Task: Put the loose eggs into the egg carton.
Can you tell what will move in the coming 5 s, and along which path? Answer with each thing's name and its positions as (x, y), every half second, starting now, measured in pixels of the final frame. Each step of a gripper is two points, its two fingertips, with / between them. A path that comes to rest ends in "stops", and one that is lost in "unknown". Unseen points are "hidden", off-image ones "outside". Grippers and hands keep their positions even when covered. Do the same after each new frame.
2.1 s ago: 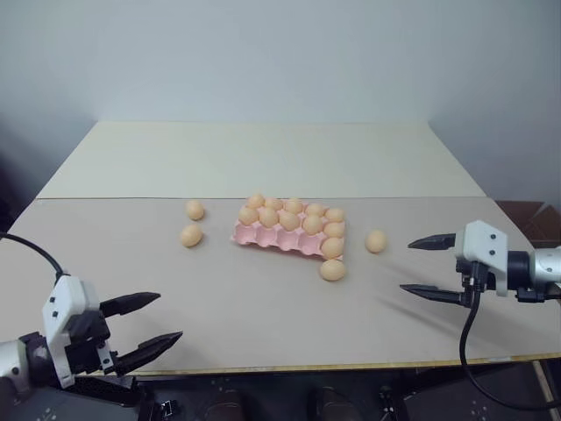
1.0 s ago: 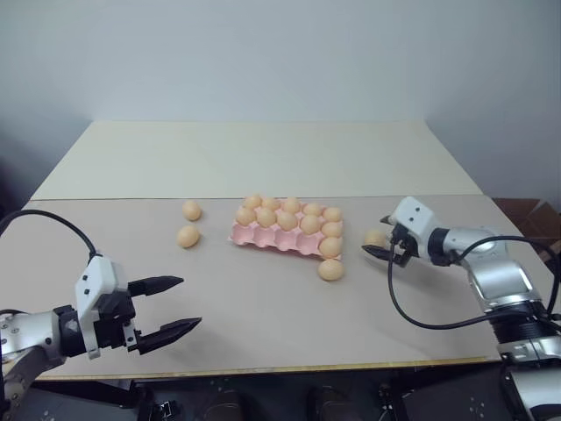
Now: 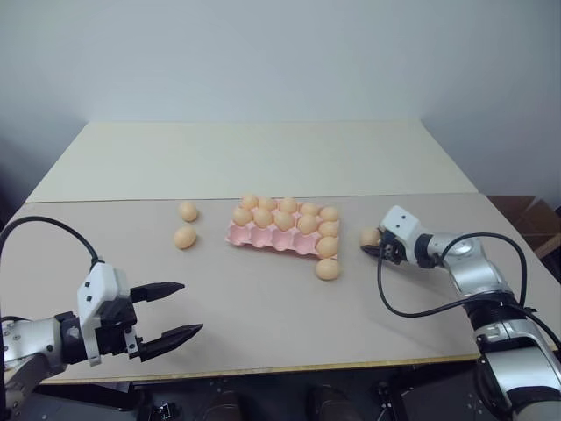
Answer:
light brown egg: (371, 239) (322, 212) (304, 233) (307, 241) (304, 242) (305, 243) (306, 243) (305, 243) (304, 243) (304, 243) hidden
light brown egg: (327, 268) (328, 268) (327, 268) (330, 270) (328, 268) (329, 269) (329, 270) (328, 269) (327, 270) (324, 268) (304, 246)
right gripper: (376, 229)/(360, 247) (329, 201)/(311, 225) (309, 220)/(296, 246) (331, 221)/(315, 254) (394, 253)/(385, 295) (368, 252)/(358, 291) (340, 250)/(329, 285) (329, 254)/(317, 287) (324, 257)/(314, 286) (322, 256)/(314, 276) (303, 232)/(293, 254)

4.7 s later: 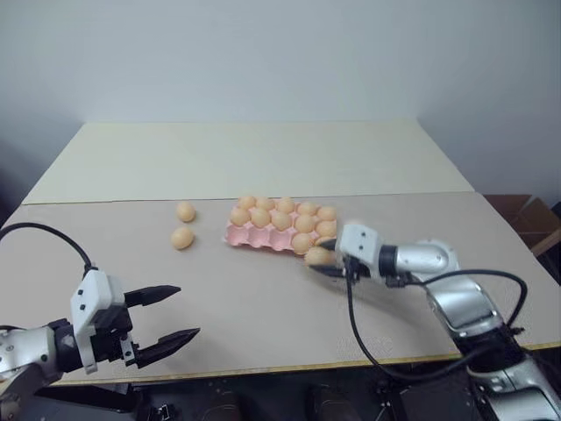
light brown egg: (319, 258) (293, 238) (283, 235) (281, 238) (281, 237) (283, 237) (285, 237) stops
light brown egg: (182, 238) (182, 237) (183, 236) (182, 236) (183, 236) (186, 235) (189, 235) (191, 234) (220, 230) (257, 225) (264, 230)
light brown egg: (185, 211) (185, 210) (185, 209) (185, 209) (186, 209) (188, 209) (192, 208) stops
left gripper: (181, 289)/(201, 329) (181, 291)/(201, 331) (181, 289)/(202, 328) (140, 259)/(172, 286) (129, 234)/(166, 250) (154, 223)/(188, 236) (171, 225)/(197, 234) (185, 226)/(205, 232) (217, 220)/(235, 230) (257, 213)/(271, 227) (256, 204)/(274, 225)
right gripper: (318, 245)/(309, 266) (293, 224)/(283, 246) (283, 212)/(272, 242) (319, 233)/(308, 271) (344, 248)/(333, 288) (347, 248)/(334, 286) (349, 249)/(336, 286) (352, 249)/(337, 285) (357, 251)/(340, 287) (363, 255)/(343, 290) (364, 255)/(343, 290)

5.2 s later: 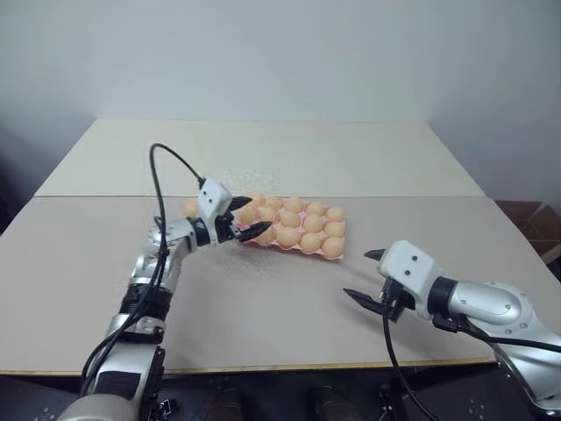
light brown egg: (192, 208) (194, 208) (198, 207) (196, 207) (197, 208) (197, 208) (197, 208) (217, 217) (237, 225) (242, 230) (245, 229)
left gripper: (252, 198)/(272, 223) (153, 219)/(181, 240) (142, 212)/(174, 227) (159, 198)/(191, 205) (181, 193)/(210, 196) (182, 198)/(216, 202) (188, 203)/(209, 205) (212, 204)/(232, 215) (236, 206)/(255, 225) (220, 215)/(238, 241) (150, 258)/(167, 292)
right gripper: (364, 254)/(343, 289) (358, 255)/(339, 290) (355, 252)/(338, 288) (349, 253)/(332, 288) (358, 256)/(340, 290) (362, 254)/(344, 289) (363, 254)/(344, 288) (364, 257)/(344, 290) (364, 259)/(344, 292) (368, 260)/(349, 293) (387, 257)/(370, 293)

